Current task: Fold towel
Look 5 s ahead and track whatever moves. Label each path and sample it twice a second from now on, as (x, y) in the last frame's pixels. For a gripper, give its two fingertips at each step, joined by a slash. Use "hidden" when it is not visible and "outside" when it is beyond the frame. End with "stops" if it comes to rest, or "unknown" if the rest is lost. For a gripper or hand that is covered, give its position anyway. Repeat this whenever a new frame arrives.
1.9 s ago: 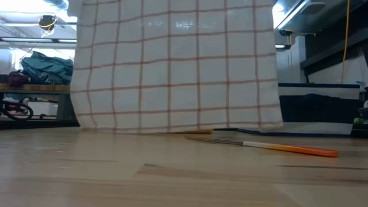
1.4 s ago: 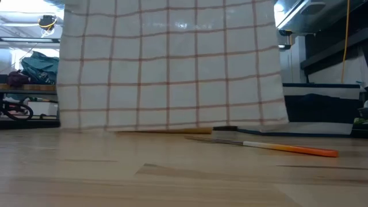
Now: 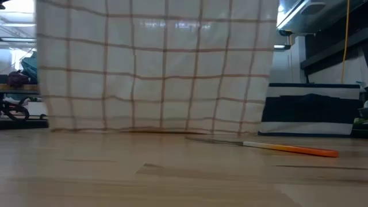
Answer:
white towel with red checks: (156, 60) (174, 69) (184, 81) (174, 85) (166, 90) (163, 99) (161, 95) (166, 87) (176, 84) (184, 84) (183, 90)

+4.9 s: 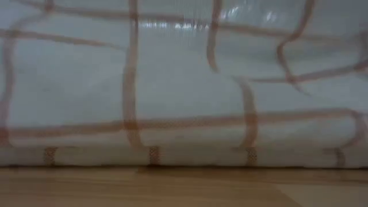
white towel with red checks: (184, 86) (180, 106) (175, 125) (178, 132) (180, 138) (182, 142) (184, 142) (186, 142) (187, 143) stops
robot's right gripper: outside (359, 91)/(359, 91) (329, 99)/(325, 98) (315, 98)/(308, 93) (354, 113)/(333, 113) (342, 112)/(323, 112) (348, 160)/(329, 151) (340, 158)/(336, 156) (349, 162)/(334, 154) (362, 149)/(340, 140) (354, 148)/(335, 139)

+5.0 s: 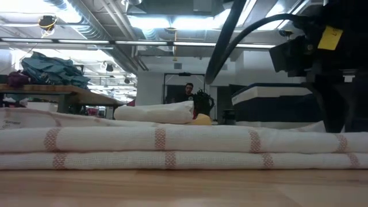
white towel with red checks: (187, 145) (186, 145) (185, 145) (185, 144) (183, 144) (180, 143) (177, 143) stops
robot's left gripper: outside outside outside outside outside outside outside outside outside (1, 96)/outside (15, 104)/outside
robot's right gripper: (354, 148)/(335, 139) (337, 142)/(335, 141) (335, 126)/(334, 126) (285, 116)/(284, 116) (272, 120)/(271, 118) (287, 126)/(282, 121) (282, 125)/(278, 119) (317, 126)/(313, 125) (300, 128)/(297, 129) (298, 128)/(296, 129) (297, 129)/(294, 129)

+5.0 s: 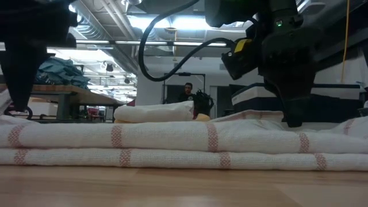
white towel with red checks: (175, 143) (175, 140) (175, 138) (178, 141) (178, 141) (194, 143) (209, 145) (216, 146) (191, 144) (181, 144) (181, 144)
robot's left gripper: (15, 104)/outside outside (20, 100)/(19, 101) (21, 119)/(17, 125) (16, 117)/(11, 121) outside (20, 145)/(19, 145) (85, 134)/(85, 134) (100, 100)/(100, 100) (66, 68)/(56, 60) (68, 58)/outside
robot's right gripper: (297, 129)/(294, 129) (294, 129)/(291, 129) (294, 129)/(291, 129) (294, 129)/(291, 129) (282, 129)/(278, 129) (282, 147)/(277, 146) (315, 171)/(304, 166) (276, 159)/(267, 168) (275, 108)/(252, 134) outside/(309, 127) outside

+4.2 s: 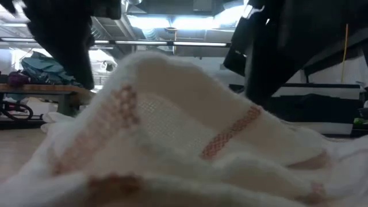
white towel with red checks: (181, 144) (181, 144) (181, 144) (178, 144) (158, 132) (149, 116) (153, 115) (148, 121) (144, 128) (147, 134) (149, 140)
robot's left gripper: (88, 86)/(88, 86) (76, 53)/(48, 30) (54, 87)/outside (60, 113)/outside (55, 161)/outside outside (67, 8)/(66, 7) outside outside outside outside
robot's right gripper: (300, 64)/(259, 105) outside/(339, 143) outside outside/(334, 183) outside/(327, 190) (364, 180)/(360, 179) outside/(262, 3) outside outside (364, 35)/(303, 67) (360, 163)/(302, 158)

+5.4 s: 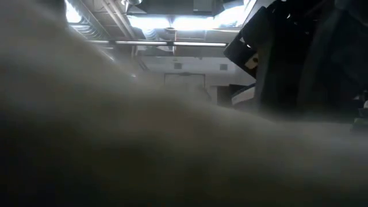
white towel with red checks: (149, 141) (106, 149) (103, 148) (103, 148) (103, 148) (103, 148) (102, 151) (99, 149) (94, 130) (83, 95) (72, 98)
robot's left gripper: (17, 133)/(17, 133) (49, 132)/(49, 132) (52, 89)/(52, 89) outside outside outside outside outside outside outside outside
robot's right gripper: (311, 120)/(265, 129) (263, 92)/(232, 107) (220, 96)/(200, 102) (208, 92)/(190, 100) (200, 85)/(176, 99) (175, 157)/(154, 144) (168, 186)/(155, 166) (175, 187)/(174, 186) outside outside (109, 45)/(110, 46)

